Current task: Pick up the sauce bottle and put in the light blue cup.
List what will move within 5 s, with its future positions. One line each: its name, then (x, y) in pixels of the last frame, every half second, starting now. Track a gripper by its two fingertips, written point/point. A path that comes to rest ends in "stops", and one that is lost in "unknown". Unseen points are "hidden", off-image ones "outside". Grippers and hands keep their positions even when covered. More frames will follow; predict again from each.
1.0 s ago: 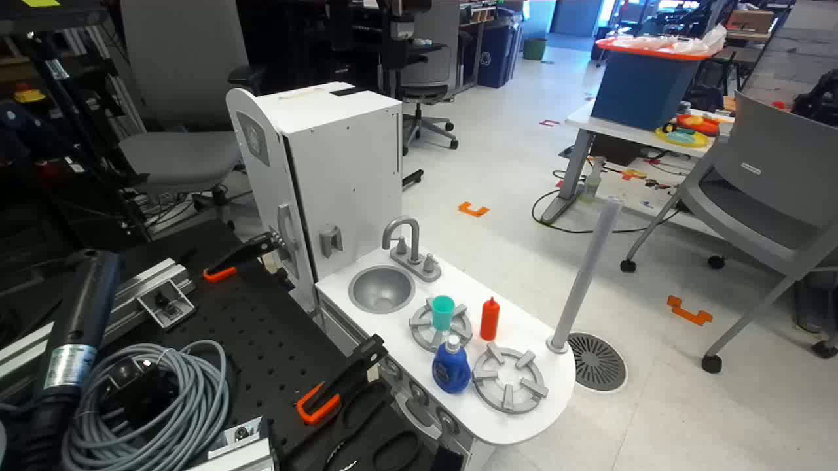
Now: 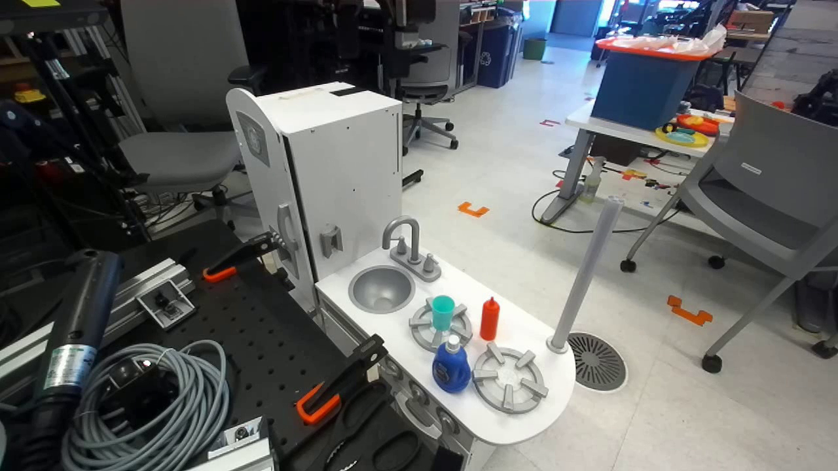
red sauce bottle: (490, 319) (490, 319) (490, 319) (490, 319) (490, 319) (490, 319) (492, 320) (495, 316) (498, 310) (478, 283) (460, 264)
gripper: (400, 78)/(354, 60) (466, 152)/(429, 132) (494, 220)/(464, 199) (504, 276)/(478, 254) (504, 298)/(479, 278) (500, 312)/(475, 293) (504, 318)/(484, 303) (500, 320)/(491, 313) (500, 305)/(491, 298) (481, 276)/(472, 270) (463, 258)/(453, 253)

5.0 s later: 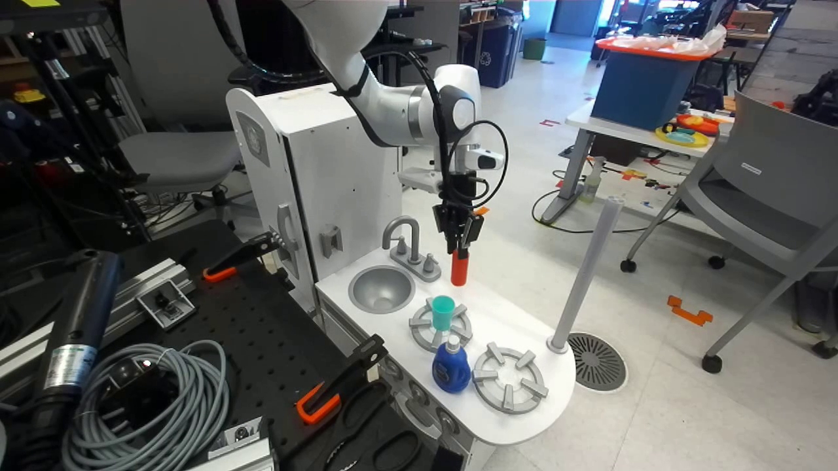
red sauce bottle: (460, 264) (446, 270) (434, 275) (440, 281) (442, 282) (444, 283) (445, 286) (446, 299) (444, 307) stops
gripper: (463, 258)/(453, 253) (443, 257)/(433, 252) (436, 268)/(427, 262) (441, 272)/(432, 266) (444, 276)/(436, 270) (448, 277)/(440, 272) (446, 277)/(437, 272) (448, 293)/(440, 288) (449, 301)/(437, 294) (455, 299)/(429, 286) (453, 285)/(424, 272)

